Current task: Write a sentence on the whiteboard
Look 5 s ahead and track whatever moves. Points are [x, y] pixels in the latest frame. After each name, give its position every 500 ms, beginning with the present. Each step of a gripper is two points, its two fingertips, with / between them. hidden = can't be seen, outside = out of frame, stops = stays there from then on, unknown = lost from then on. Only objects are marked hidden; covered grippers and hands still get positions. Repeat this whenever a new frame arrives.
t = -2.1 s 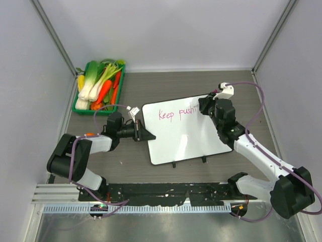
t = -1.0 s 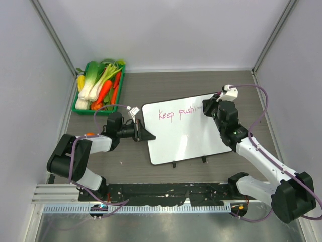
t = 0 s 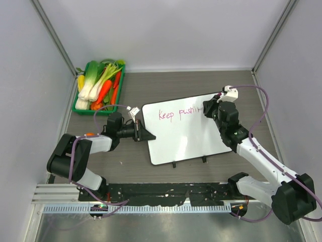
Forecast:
robot's right gripper: [206, 102]/[208, 103] [207, 101]/[209, 101] [208, 104]/[210, 104] [208, 103]/[211, 104] [212, 100]/[214, 100] [210, 100]/[212, 101] [209, 104]/[211, 104] [210, 101]/[212, 102] [210, 100]/[212, 101] [211, 105]/[213, 105] [209, 108]/[211, 109]

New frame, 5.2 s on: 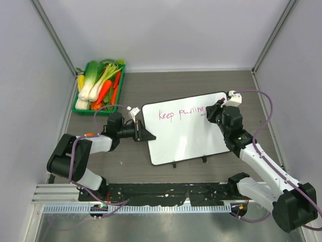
marker with magenta cap: [213, 107] [214, 105] [216, 104] [213, 105] [193, 113] [176, 119] [174, 119] [172, 119] [171, 121] [170, 123] [169, 130]
robot's right gripper: [208, 108]/[210, 108] [211, 104]/[214, 104] [210, 103]/[212, 103] [207, 105]/[209, 106] [189, 114]/[191, 113] [171, 120]/[174, 120] [168, 120]/[170, 119] [168, 120]/[170, 119] [166, 121]/[169, 120] [166, 124]/[169, 123] [165, 132]/[167, 131]

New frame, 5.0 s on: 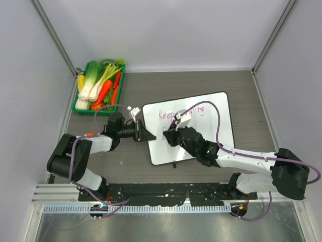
marker with magenta cap: [169, 131] [168, 127] [167, 124] [169, 123] [171, 123] [173, 122] [174, 123] [174, 125] [176, 125] [177, 123] [178, 121]
robot's right gripper: [165, 132]/[167, 131] [163, 128]/[165, 127] [162, 125]/[164, 124] [164, 125]/[167, 124] [167, 124]/[170, 123] [170, 123]/[172, 123] [170, 124]/[173, 123] [170, 127]/[172, 126] [173, 125]/[175, 125] [171, 124]/[173, 123] [173, 121]/[175, 121]

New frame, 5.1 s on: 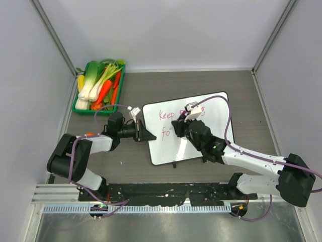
marker with magenta cap: [178, 120] [178, 123] [179, 125] [180, 124] [180, 121] [181, 121] [181, 121] [182, 122] [184, 124] stops
robot's right gripper: [173, 122]/[176, 121] [174, 123]/[177, 123] [175, 127]/[177, 126] [175, 126]/[178, 125] [177, 122]/[179, 121] [177, 122]/[179, 121] [177, 121]/[180, 121] [178, 123]/[180, 122] [180, 126]/[182, 125] [180, 123]/[183, 122] [181, 123]/[184, 122]

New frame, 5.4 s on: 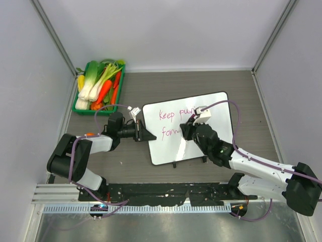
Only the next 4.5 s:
marker with magenta cap: [186, 124] [186, 123] [187, 119] [188, 117] [191, 120] [192, 120] [192, 121] [191, 122] [192, 121] [193, 120]
robot's right gripper: [182, 124]/[185, 124] [183, 124]/[185, 124] [183, 120]/[185, 120] [184, 118]/[187, 118] [186, 122]/[189, 121] [187, 121]/[190, 121] [187, 121]/[189, 121] [186, 124]/[188, 123] [188, 122]/[190, 122] [188, 121]/[190, 121]

